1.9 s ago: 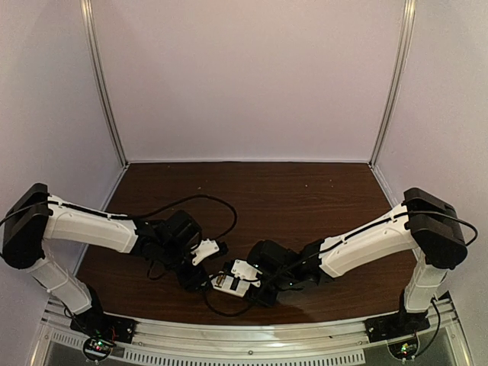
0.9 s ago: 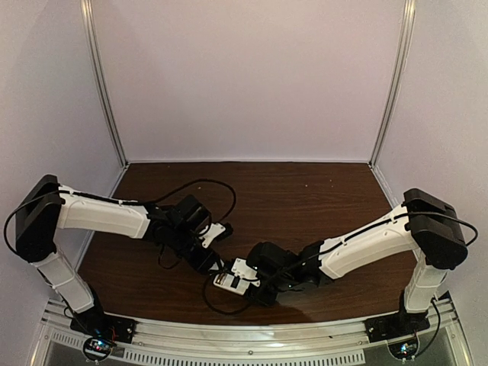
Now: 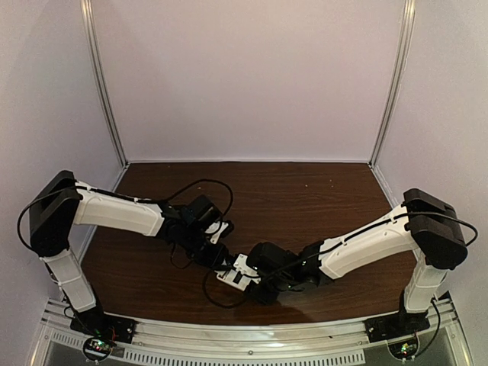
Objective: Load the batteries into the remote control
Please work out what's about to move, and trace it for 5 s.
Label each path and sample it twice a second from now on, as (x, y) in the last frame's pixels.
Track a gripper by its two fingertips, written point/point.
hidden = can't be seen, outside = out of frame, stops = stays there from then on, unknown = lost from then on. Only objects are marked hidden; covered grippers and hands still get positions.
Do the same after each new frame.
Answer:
white battery cover: (224, 266) (225, 269) (225, 269) (222, 272) stops
robot's left gripper: (220, 265)/(230, 268) (219, 268)/(229, 272) (219, 269)/(230, 272) (218, 269)/(232, 273) (213, 266)/(229, 271) (207, 274)/(220, 278) (211, 273)/(221, 276) (214, 272)/(221, 274) (218, 271)/(226, 274) (214, 274)/(221, 277) (218, 272)/(226, 276)

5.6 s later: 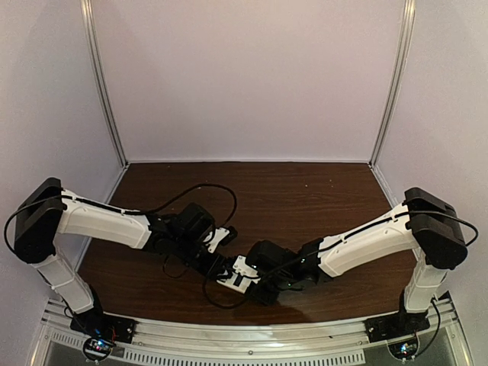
robot's left gripper: (224, 272)/(231, 276) (212, 260)/(219, 263) (214, 267)/(222, 269) (218, 270)/(225, 272) (220, 271)/(225, 273) (222, 271)/(227, 273) (224, 271)/(230, 273) (230, 268)/(235, 270) (227, 269)/(234, 272) (224, 273)/(231, 276) (225, 275)/(231, 278)

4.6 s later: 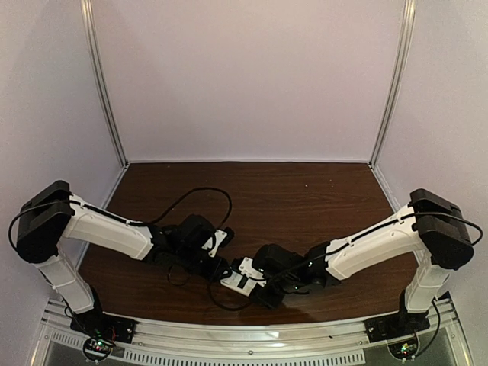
white remote control: (246, 287) (248, 288) (252, 279) (255, 269) (251, 275) (248, 278) stops
robot's left gripper: (225, 274)/(231, 277) (225, 276)/(232, 279) (229, 287)/(235, 291) (215, 287)/(224, 294) (205, 246)/(217, 253) (218, 240)/(227, 247) (222, 253)/(230, 261) (227, 255)/(234, 264) (228, 256)/(235, 265) (226, 254)/(235, 265) (212, 245)/(223, 253)
robot's right gripper: (251, 297)/(260, 281) (254, 296)/(262, 280) (259, 284)/(269, 267) (260, 282)/(270, 266) (255, 290)/(262, 273) (254, 294)/(260, 276) stops

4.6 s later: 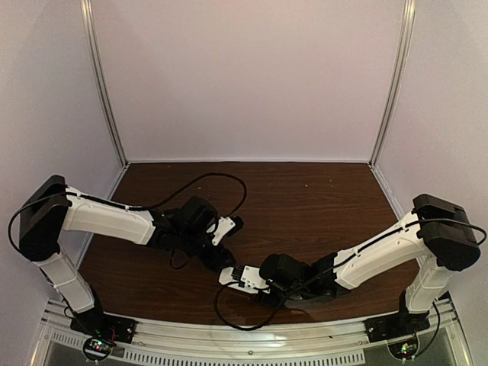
robot's left gripper: (224, 251)/(234, 263) (211, 253)/(221, 261) (218, 263)/(228, 269) (222, 270)/(230, 275) (227, 272)/(233, 275) (228, 273)/(234, 276) (231, 274)/(237, 277) (233, 274)/(238, 277) (234, 274)/(241, 277) (231, 273)/(240, 276) (225, 270)/(234, 274)

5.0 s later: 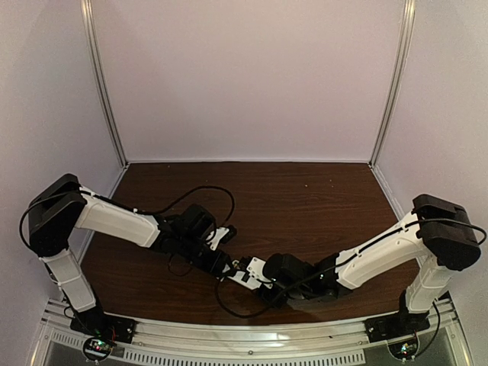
white battery cover: (226, 272) (217, 273) (213, 271) (221, 270) (225, 273) (227, 274) stops
robot's left gripper: (225, 270)/(234, 274) (216, 271)/(220, 273) (211, 275)/(212, 275) (224, 270)/(225, 270) (227, 272)/(228, 272) (229, 276)/(230, 276) (231, 273)/(233, 273) (232, 274)/(234, 274) (234, 275)/(235, 275) (231, 274)/(236, 275) (230, 272)/(237, 274)

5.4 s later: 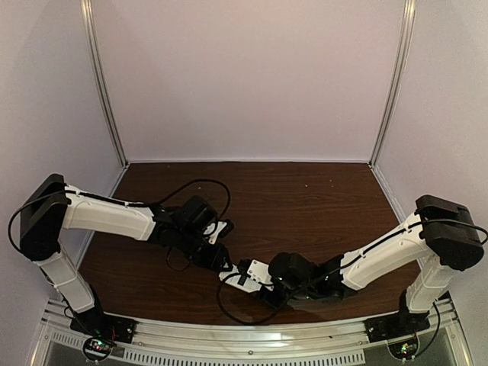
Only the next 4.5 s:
white remote control: (249, 284) (249, 284) (249, 285) (247, 285) (244, 286) (242, 287) (242, 287) (242, 288) (242, 285) (242, 259)
white battery cover: (228, 274) (228, 274) (231, 276) (231, 276) (227, 277) (225, 278) (226, 279) (226, 281) (226, 277) (225, 249)
robot's left gripper: (223, 267)/(232, 269) (222, 265)/(230, 267) (220, 274)/(224, 275) (219, 274)/(224, 275) (213, 265)/(219, 266) (219, 269)/(224, 271) (220, 274)/(223, 275) (221, 273)/(226, 274) (194, 212)/(208, 223) (211, 244)/(216, 269)
robot's right gripper: (251, 294)/(259, 277) (251, 293)/(259, 277) (254, 296)/(262, 280) (252, 296)/(259, 280) (249, 296)/(256, 280) (248, 296)/(255, 280) (247, 298)/(254, 281) (247, 298)/(255, 282) (247, 293)/(255, 277) (247, 270)/(256, 260)

